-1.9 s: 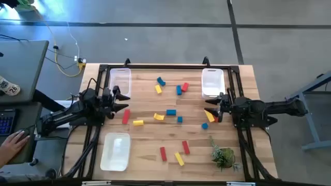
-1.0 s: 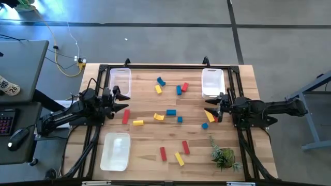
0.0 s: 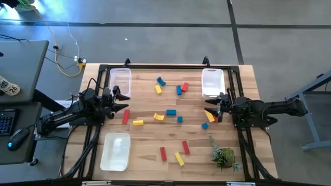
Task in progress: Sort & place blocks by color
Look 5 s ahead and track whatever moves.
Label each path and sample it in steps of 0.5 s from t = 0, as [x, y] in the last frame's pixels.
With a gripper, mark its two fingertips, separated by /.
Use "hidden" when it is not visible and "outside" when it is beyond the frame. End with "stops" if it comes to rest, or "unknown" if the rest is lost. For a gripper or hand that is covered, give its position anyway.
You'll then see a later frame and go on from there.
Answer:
robot's right gripper: [204, 108]/[205, 102] [204, 108]/[205, 102] [204, 108]/[205, 102] [204, 108]/[205, 102] [204, 107]/[205, 102] [208, 95]/[208, 93] [215, 89]/[213, 86] [207, 99]/[211, 97] [201, 117]/[208, 115] [201, 122]/[208, 120] [201, 127]/[209, 124]

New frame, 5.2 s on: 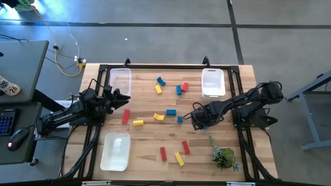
small blue cube: [205, 126] [205, 126] hidden hidden hidden hidden hidden [206, 90] stops
robot's left gripper: [130, 98]/[129, 102] [130, 97]/[129, 99] [128, 94]/[126, 97] [129, 95]/[129, 98] [127, 98]/[129, 101] [121, 103]/[125, 105] [119, 106]/[123, 107] [119, 110]/[124, 112] [121, 112]/[127, 113] [124, 114]/[129, 115] [123, 115]/[129, 117]
robot's right gripper: [201, 127]/[209, 124] [203, 126]/[206, 125] [195, 118]/[198, 116] [198, 95]/[201, 94] [209, 86]/[213, 84] [210, 89]/[214, 88] [209, 88]/[212, 87] stops

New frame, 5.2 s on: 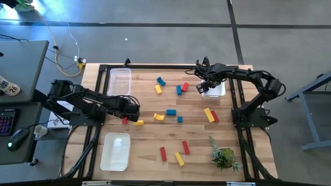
red rectangular block: [126, 116] [128, 115] [133, 103] [127, 91] [121, 83] [117, 83] [119, 86] [123, 88] stops
robot's left gripper: [124, 116]/[129, 117] [128, 115]/[130, 116] [133, 101]/[136, 102] [127, 84]/[129, 86] [116, 80]/[119, 82] [115, 81]/[119, 84] [119, 83]/[122, 85] [120, 85]/[123, 87] [121, 86]/[126, 89] [122, 79]/[127, 82] [124, 80]/[129, 83]
robot's right gripper: [207, 88]/[212, 86] [207, 87]/[212, 85] [200, 84]/[205, 83] [182, 85]/[186, 84] [172, 92]/[176, 89] [162, 99]/[165, 94] [160, 111]/[161, 105] [160, 117]/[161, 111] [161, 116]/[162, 111] [158, 115]/[160, 109] [158, 114]/[159, 107]

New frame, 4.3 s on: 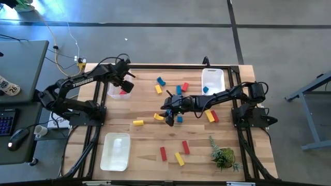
yellow arch block: [159, 117] [159, 117] [159, 117] [159, 117] [159, 117] [159, 117] [159, 116] [156, 113] [149, 106] [146, 103] [143, 102]
robot's left gripper: [121, 82]/[126, 85] [124, 80]/[129, 82] [124, 81]/[129, 83] [124, 81]/[129, 83] [124, 81]/[129, 83] [124, 81]/[129, 83] [124, 81]/[129, 83] [126, 83]/[131, 85] [129, 88]/[132, 91] [133, 97]/[132, 103] [135, 99]/[135, 105]
robot's right gripper: [159, 115]/[160, 109] [157, 114]/[159, 107] [159, 119]/[160, 112] [160, 121]/[162, 114] [161, 121]/[162, 115] [163, 122]/[164, 116] [163, 120]/[164, 117] [158, 116]/[159, 113] [151, 109]/[151, 106] [151, 104]/[151, 101] [147, 104]/[147, 100]

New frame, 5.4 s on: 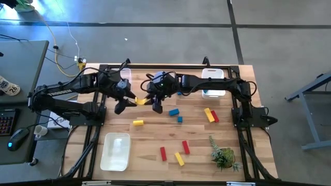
yellow arch block: [141, 101] [140, 102] [138, 102] [135, 106] [125, 124] [119, 134] hidden hidden [115, 148] hidden hidden
robot's left gripper: [138, 99]/[137, 105] [138, 96]/[138, 102] [138, 98]/[138, 102] [132, 106]/[132, 109] [123, 123]/[123, 126] [114, 139]/[116, 142] [112, 146]/[113, 149] [112, 147]/[114, 150] [111, 147]/[114, 152] [111, 147]/[114, 153] [117, 137]/[119, 143]
robot's right gripper: [145, 103]/[145, 100] [144, 103]/[144, 100] [144, 103]/[144, 99] [145, 102]/[146, 95] [150, 100]/[151, 94] [153, 99]/[155, 92] [158, 99]/[160, 92] [162, 99]/[164, 93] [163, 99]/[165, 93] [163, 99]/[165, 93] [170, 106]/[169, 99]

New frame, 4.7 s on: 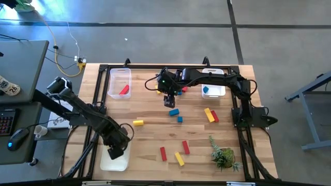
blue rectangular block: [174, 112] [174, 112] [174, 112] [174, 112] [174, 112] [173, 111] hidden hidden hidden [201, 79] [209, 75]
robot's left gripper: [111, 145]/[114, 152] [124, 125]/[126, 131] [134, 100]/[139, 104] [137, 95]/[141, 99] [137, 94]/[141, 99] [136, 88]/[140, 93] [135, 87]/[139, 94] [135, 88]/[137, 94] [136, 87]/[138, 94] [136, 87]/[140, 93] [140, 93]/[143, 98]
robot's right gripper: [165, 101]/[165, 95] [171, 109]/[169, 102] [175, 115]/[172, 109] [174, 115]/[172, 109] [174, 114]/[173, 109] [173, 113]/[174, 110] [168, 106]/[169, 103] [166, 91]/[168, 89] [186, 80]/[189, 78] [201, 80]/[203, 77] [208, 75]/[210, 73]

